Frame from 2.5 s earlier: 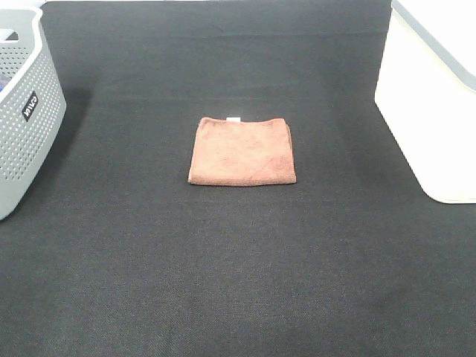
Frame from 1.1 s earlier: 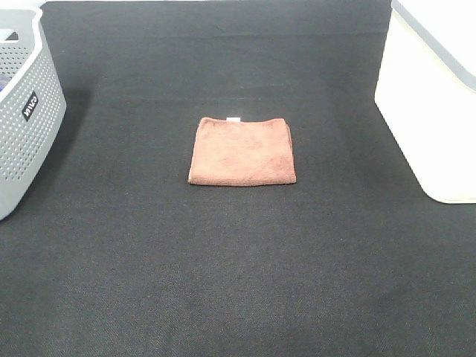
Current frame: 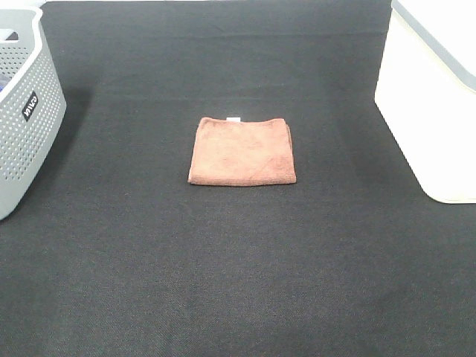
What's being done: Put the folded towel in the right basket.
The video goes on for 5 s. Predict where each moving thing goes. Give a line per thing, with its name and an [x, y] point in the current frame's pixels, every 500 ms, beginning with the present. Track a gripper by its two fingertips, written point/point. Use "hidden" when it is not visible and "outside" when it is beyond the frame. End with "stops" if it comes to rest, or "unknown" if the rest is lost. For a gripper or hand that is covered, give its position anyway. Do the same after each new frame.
black robot gripper: outside outside outside outside outside [447, 23]/[472, 20] [362, 27]/[417, 24] [299, 70]/[348, 65] [285, 119]/[328, 121] [265, 147]/[304, 153] [260, 155]/[297, 158]

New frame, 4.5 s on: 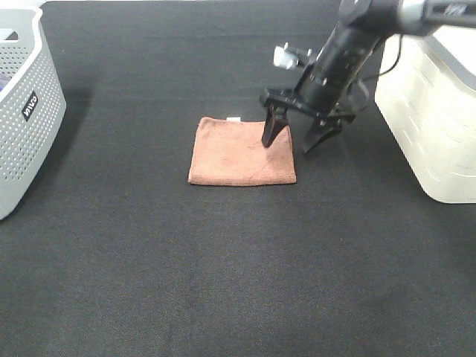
folded orange towel: [242, 152] [242, 152] [242, 152] [249, 136] [275, 85] [326, 34] [433, 7] hidden hidden hidden hidden
black robot gripper: [266, 147]/[304, 152] [260, 155]/[298, 158] [257, 152]/[285, 154] [268, 133]/[273, 131] [281, 64]/[287, 64] [289, 28]/[294, 28] outside outside outside outside [431, 43]/[475, 22]

